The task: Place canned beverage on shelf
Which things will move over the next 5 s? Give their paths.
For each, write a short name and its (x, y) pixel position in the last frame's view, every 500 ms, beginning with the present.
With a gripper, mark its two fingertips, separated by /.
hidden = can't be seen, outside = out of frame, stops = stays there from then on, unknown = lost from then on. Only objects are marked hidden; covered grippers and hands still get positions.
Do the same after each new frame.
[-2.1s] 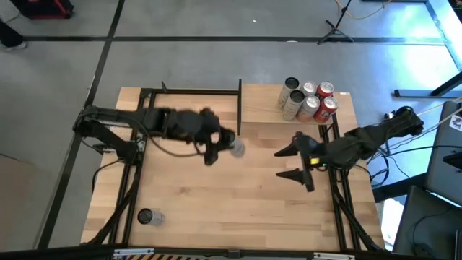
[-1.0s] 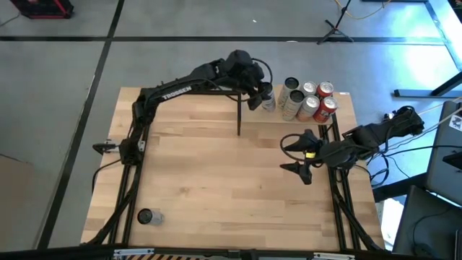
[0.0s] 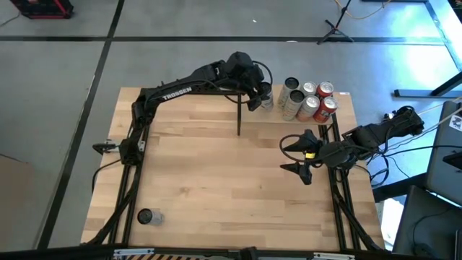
robot's left gripper: (264, 86)/(268, 96) (266, 86)/(270, 98) (266, 86)/(270, 98) (274, 84)/(277, 94) (273, 82)/(277, 94) (269, 71)/(274, 86) (242, 85)/(245, 104) (207, 117)/(210, 136) (187, 165)/(188, 181) (189, 168)/(194, 187) (156, 194)/(157, 216)

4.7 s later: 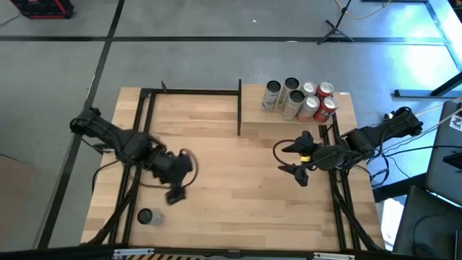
silver can with black top: (151, 217) (151, 217) (150, 217) (150, 217) (149, 217) hidden hidden (204, 178) (206, 182) stops
robot's left gripper: (181, 178)/(187, 197) (150, 200)/(149, 223) (147, 199)/(145, 222) (146, 202)/(144, 225) (143, 204)/(143, 226) (151, 208)/(153, 222) (167, 200)/(174, 209) (189, 177)/(198, 183) (198, 177)/(209, 183) (200, 178)/(212, 185) (190, 179)/(200, 189)
robot's right gripper: (278, 167)/(282, 152) (278, 167)/(282, 152) (278, 166)/(282, 151) (278, 166)/(282, 151) (278, 167)/(282, 151) (278, 166)/(282, 150) (274, 165)/(279, 150) (264, 171)/(270, 155) stops

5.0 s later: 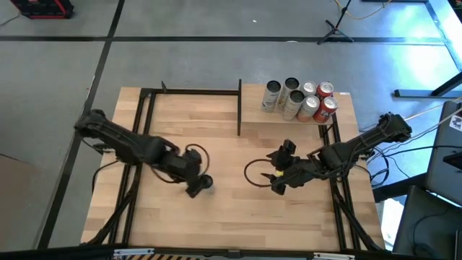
silver can with black top: (206, 183) (206, 183) (207, 184) (207, 185) (207, 186) (207, 186) (207, 186) (207, 186) (207, 186) (215, 181) (244, 157)
robot's left gripper: (190, 179)/(200, 189) (175, 158)/(179, 173) (190, 166)/(192, 181) (199, 166)/(202, 180) (197, 176)/(198, 191) (195, 180)/(195, 195) (191, 189)/(190, 203) (184, 194)/(182, 209) (183, 193)/(182, 208) (183, 197)/(180, 212) (191, 185)/(188, 201)
robot's right gripper: (261, 173)/(267, 157) (235, 192)/(239, 176) (217, 199)/(222, 184) (212, 192)/(219, 177) (218, 188)/(225, 174) (211, 200)/(217, 185) (204, 192)/(210, 176) (200, 192)/(206, 176) (200, 192)/(207, 178) (205, 188)/(209, 177) (236, 165)/(239, 152)

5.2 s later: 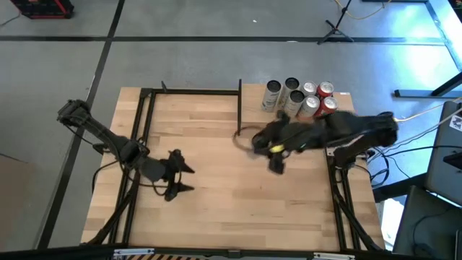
silver can with black top: (261, 143) (289, 110) (276, 114) (272, 110) stops
robot's left gripper: (195, 175)/(194, 190) (199, 158)/(203, 171) (200, 154)/(204, 166) (200, 152)/(205, 165) (200, 151)/(205, 163) (200, 151)/(205, 163) (200, 151)/(205, 163) (200, 151)/(205, 163) (200, 151)/(205, 163) (200, 151)/(205, 163) (205, 146)/(210, 157)
robot's right gripper: (253, 150)/(256, 137) (285, 116)/(289, 103) (273, 117)/(277, 106) (269, 110)/(274, 100) (267, 107)/(272, 98) (267, 108)/(273, 97) (267, 108)/(273, 96) (268, 107)/(274, 95) (268, 107)/(277, 92) (271, 100)/(279, 84) (263, 125)/(265, 107)

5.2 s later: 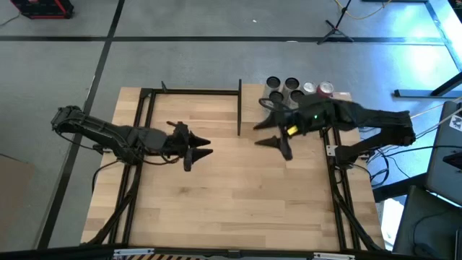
robot's left gripper: (211, 143)/(213, 151) (196, 135)/(196, 136) (193, 146)/(192, 147) (186, 151)/(185, 152) (180, 150)/(180, 151) (179, 149)/(179, 151) (178, 150)/(178, 152) (178, 151)/(178, 152) (181, 154)/(180, 155) (182, 153)/(182, 154) (183, 150)/(182, 152)
robot's right gripper: (255, 141)/(254, 128) (258, 153)/(258, 152) (265, 157)/(265, 155) (281, 154)/(281, 152) (292, 151)/(291, 149) stops

